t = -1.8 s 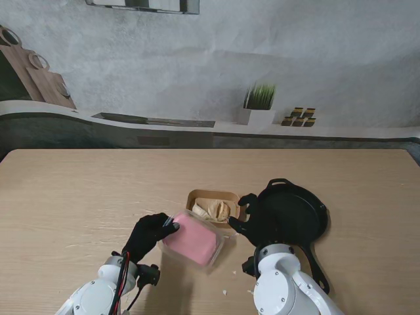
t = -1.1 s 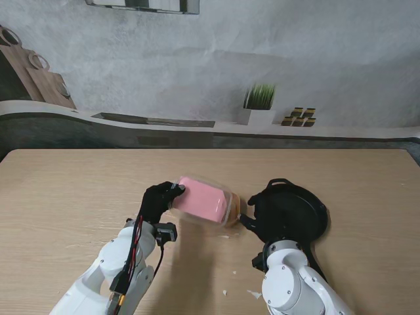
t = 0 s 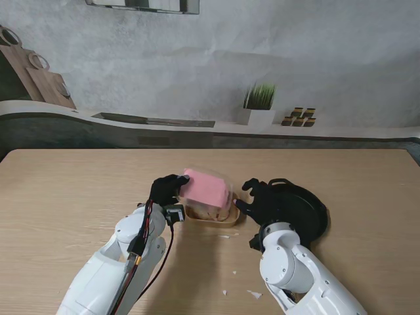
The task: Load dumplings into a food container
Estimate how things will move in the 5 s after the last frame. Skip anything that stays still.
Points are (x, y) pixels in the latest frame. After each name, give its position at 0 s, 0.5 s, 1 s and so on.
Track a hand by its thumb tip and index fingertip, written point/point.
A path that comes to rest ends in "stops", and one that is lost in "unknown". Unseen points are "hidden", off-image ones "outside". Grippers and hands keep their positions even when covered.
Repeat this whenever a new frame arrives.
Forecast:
clear lid with pink top: (206, 190) (211, 191) (210, 190) (208, 193) (214, 203) stops
left black robot hand: (187, 177)/(181, 178) (192, 178)/(185, 178) (191, 178)/(184, 178) (186, 183)/(180, 182) (178, 193)/(179, 186) (177, 183)/(175, 176) (175, 188)/(175, 181) (174, 195)/(174, 188) (179, 199)/(178, 186) (187, 202)/(186, 185) (192, 203)/(193, 188)
right black robot hand: (235, 201)/(243, 188) (237, 200)/(249, 191) (229, 192)/(238, 189) (232, 197)/(236, 191) (236, 199)/(237, 194) (235, 199)/(237, 193) (235, 198)/(237, 192) (232, 199)/(234, 194) (232, 199)/(235, 190) (234, 203)/(234, 188) (234, 207)/(230, 192)

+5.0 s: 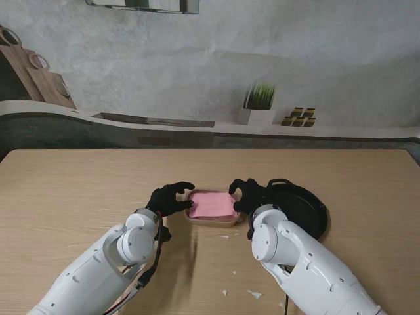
right black robot hand: (234, 207)/(230, 192) (233, 211)/(231, 195) (234, 214)/(233, 199) (233, 217)/(231, 204) (233, 218)/(230, 203) (232, 214)/(230, 195) (231, 216)/(231, 196) (231, 219)/(231, 198) stops

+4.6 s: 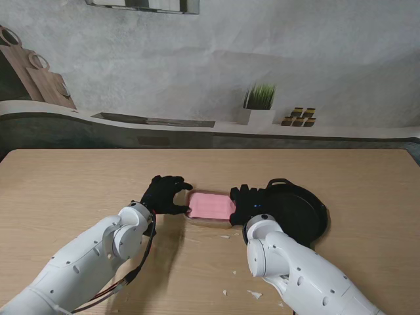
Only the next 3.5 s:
left black robot hand: (190, 210)/(192, 188) (190, 212)/(191, 189) (190, 213)/(191, 190) (189, 214)/(190, 190) (188, 212)/(190, 185) (186, 210)/(186, 181) (181, 212)/(177, 180) (181, 231)/(176, 200)
right black robot hand: (231, 220)/(232, 198) (231, 220)/(233, 197) (231, 220)/(234, 197) (230, 219)/(234, 196) (229, 217)/(231, 193) (229, 212)/(231, 188) (230, 210)/(232, 187) (226, 229)/(227, 206)

